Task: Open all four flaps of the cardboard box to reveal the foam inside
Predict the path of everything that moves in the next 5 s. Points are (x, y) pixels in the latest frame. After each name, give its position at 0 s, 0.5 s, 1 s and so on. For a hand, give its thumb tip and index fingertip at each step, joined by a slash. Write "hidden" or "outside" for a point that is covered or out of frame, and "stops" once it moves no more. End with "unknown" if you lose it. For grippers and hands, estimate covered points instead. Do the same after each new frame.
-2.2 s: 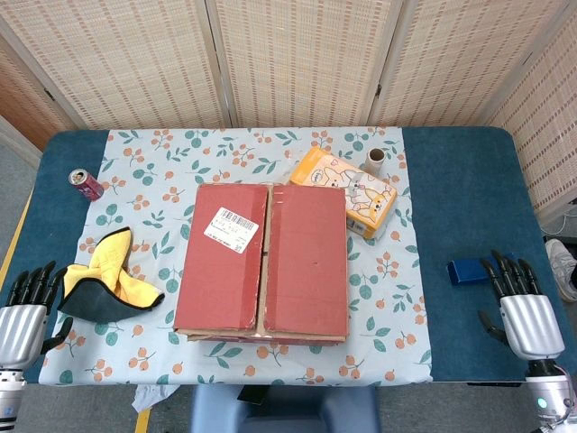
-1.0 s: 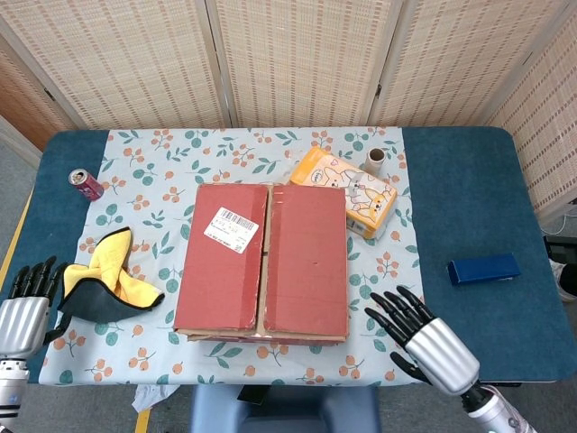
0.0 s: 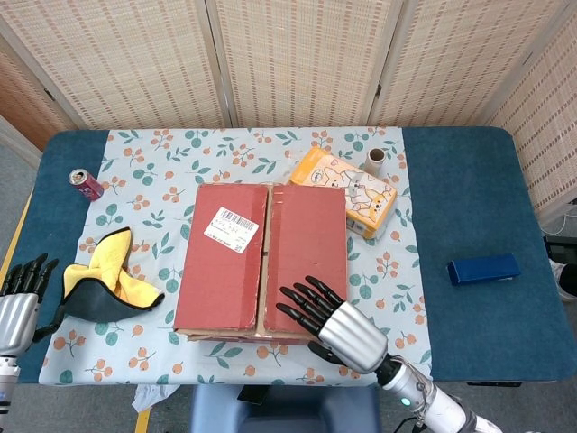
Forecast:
red cardboard box: (262, 263) (262, 263) (262, 263) (263, 262) (281, 259) (284, 263) stops
left robot hand: (62, 306)/(58, 260) (56, 306)/(49, 257) (52, 306)/(44, 257) (50, 307)/(42, 259) (54, 312)/(48, 264) (87, 323)/(89, 277) (131, 331)/(143, 287) (175, 333)/(195, 291) (209, 332)/(232, 291) (227, 333)/(251, 293) (239, 331)/(264, 289)
right robot hand: (309, 344)/(276, 305) (291, 338)/(257, 299) (279, 333)/(244, 291) (285, 329)/(253, 287) (353, 324)/(340, 286) (445, 332)/(453, 292) (471, 332)/(482, 290) (478, 329)/(490, 285) (482, 325)/(494, 280) (483, 323)/(496, 278) (485, 324)/(499, 277)

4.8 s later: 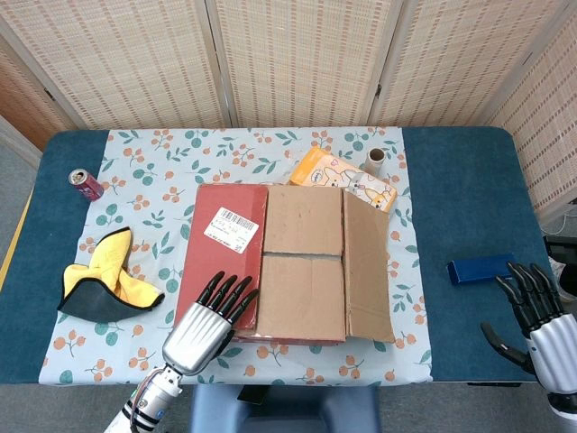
red cardboard box: (283, 264) (283, 264) (283, 264) (283, 262) (283, 262) (265, 258) (281, 264) (272, 264) stops
left robot hand: (234, 331)/(258, 290) (245, 330)/(272, 287) (248, 327)/(278, 284) (234, 318)/(262, 272) (212, 301)/(232, 258) (154, 284)/(162, 237) (104, 287)/(104, 237) (87, 303)/(84, 257) (69, 303)/(60, 258) (59, 303)/(45, 256) (58, 303)/(44, 256)
right robot hand: (483, 323)/(496, 276) (488, 327)/(503, 279) (490, 330)/(505, 282) (490, 329)/(504, 281) (488, 326)/(501, 279) (490, 327)/(505, 279) (472, 322)/(479, 272) (395, 302)/(380, 249) (351, 270)/(327, 219) (325, 259)/(298, 211) (320, 257)/(296, 213)

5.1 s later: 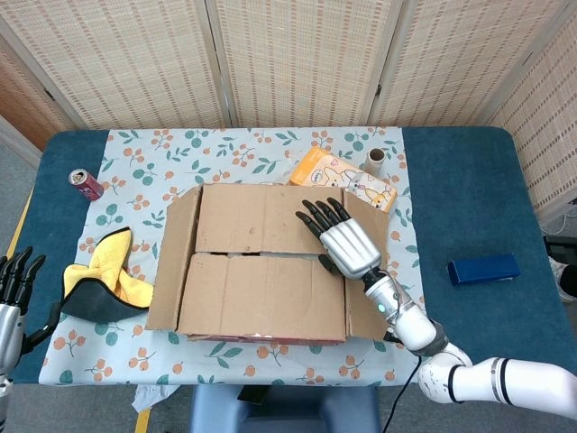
red cardboard box: (271, 264) (271, 264) (271, 264) (271, 264) (271, 249) (271, 248) (271, 255) stops
left robot hand: (58, 303)/(44, 256) (56, 303)/(42, 256) (48, 302)/(32, 255) (38, 301)/(19, 254) (30, 291)/(11, 243) (30, 286)/(11, 238) stops
right robot hand: (319, 256)/(296, 213) (315, 253)/(292, 205) (310, 229)/(288, 176) (304, 195)/(286, 138) (312, 155)/(299, 98) (315, 176)/(302, 117) (310, 224)/(302, 171) (303, 246)/(304, 200) (298, 266)/(295, 220) (295, 282)/(287, 232) (301, 321)/(280, 260)

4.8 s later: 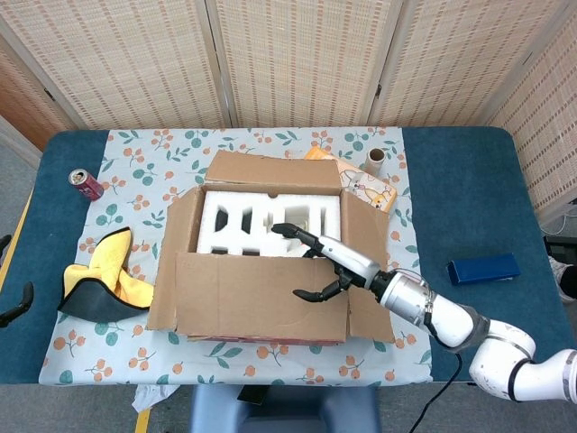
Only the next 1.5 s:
right robot hand: (294, 291)/(282, 235) (309, 355)/(278, 288) (332, 391)/(296, 319) (355, 389)/(326, 317)

